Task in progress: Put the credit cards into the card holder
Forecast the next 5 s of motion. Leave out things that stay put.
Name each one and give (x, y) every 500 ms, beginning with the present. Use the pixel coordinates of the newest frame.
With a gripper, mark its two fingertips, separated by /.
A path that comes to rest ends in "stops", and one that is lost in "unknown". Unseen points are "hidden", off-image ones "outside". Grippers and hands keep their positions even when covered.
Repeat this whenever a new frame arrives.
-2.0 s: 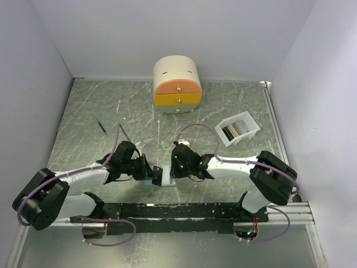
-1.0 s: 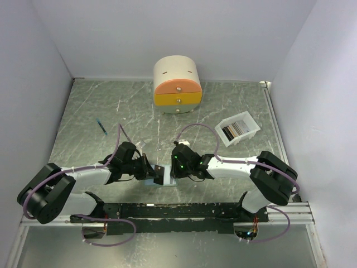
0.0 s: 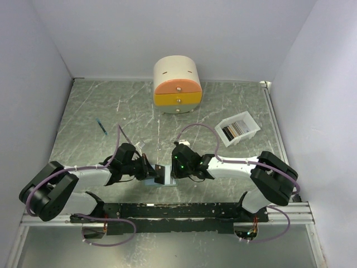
black credit card: (160, 174) (160, 174) (160, 174) (159, 174) (160, 174) (160, 174) (160, 174) (160, 174) (161, 174) (163, 174) (167, 174)
robot's right gripper: (172, 175)/(174, 174) (172, 175)/(174, 174) (172, 175)/(174, 174) (173, 175)/(175, 174) (173, 175)/(175, 174) (174, 175)/(177, 175) (175, 174)/(178, 174) (174, 174)/(180, 173) (172, 173)/(182, 171) (173, 174)/(181, 172) (172, 174)/(179, 173)

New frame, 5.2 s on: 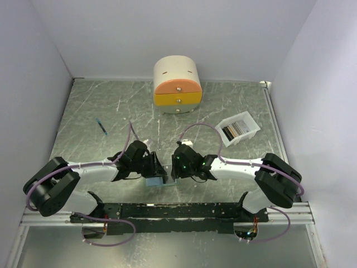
black credit card: (228, 134) (228, 134) (228, 134) hidden hidden hidden (228, 134) (227, 134) (225, 137) (219, 142) (219, 143)
white bin of cards: (238, 128) (238, 128) (238, 128) (238, 128) (238, 128) (238, 128) (238, 128) (237, 129) (235, 131) (229, 137) (228, 137)
robot's left gripper: (162, 175)/(167, 174) (163, 175)/(168, 174) (157, 167)/(168, 165) (148, 157)/(161, 159) (146, 159)/(158, 162) (152, 162)/(163, 164) (152, 162)/(163, 163) (151, 163)/(162, 164) (151, 165)/(162, 167) (153, 165)/(164, 166) (156, 165)/(165, 165)
robot's right gripper: (172, 174)/(179, 173) (172, 175)/(179, 174) (174, 164)/(182, 162) (208, 126)/(218, 124) (229, 120)/(239, 118) (232, 120)/(241, 123) (240, 130)/(247, 136) (238, 133)/(244, 139) (238, 141)/(239, 143) (228, 147)/(231, 150) (218, 134)/(228, 138)

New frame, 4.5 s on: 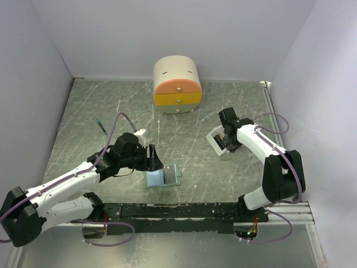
robot's right gripper: (229, 147)/(232, 150) (218, 135)/(228, 141) (220, 127)/(232, 125) (219, 138)/(229, 133) (220, 141)/(229, 135) (222, 139)/(229, 135) (223, 139)/(229, 136) (227, 136)/(231, 134) (229, 134)/(232, 133) stops

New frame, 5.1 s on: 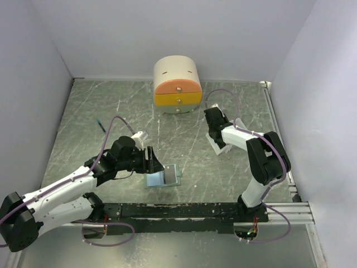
black credit card: (219, 142) (219, 142) (219, 142) (218, 140) (214, 132) (200, 131) (177, 151) (169, 167) (167, 173) stops
robot's left gripper: (154, 168)/(164, 168) (154, 168)/(164, 168) (154, 168)/(164, 168) (154, 168)/(164, 169) (154, 168)/(164, 168) (157, 165)/(166, 165) (163, 161)/(169, 160) (151, 172)/(157, 171) (147, 180)/(147, 180) stops
robot's right gripper: (230, 132)/(233, 130) (231, 131)/(232, 130) (231, 130)/(232, 129) (226, 128)/(227, 128) (222, 121)/(222, 121) (203, 126)/(203, 126) (182, 144)/(182, 144) (172, 162)/(173, 162) (169, 168)/(170, 168) stops

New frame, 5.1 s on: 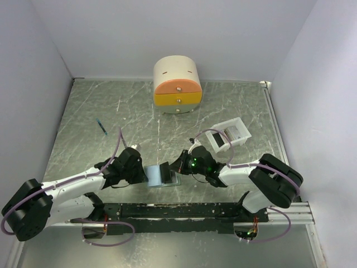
black credit card: (165, 173) (165, 173) (164, 174) (164, 174) (164, 174) (162, 175) (160, 175) (157, 175) (156, 175) stops
robot's right gripper: (169, 167)/(169, 167) (168, 167)/(169, 168) (168, 168)/(169, 168) (168, 169)/(168, 169) (168, 169)/(168, 169) (167, 170)/(167, 170) (164, 170)/(164, 170) (162, 170)/(165, 170) (160, 171)/(164, 172) (156, 172)/(161, 173) (156, 173)/(160, 173)

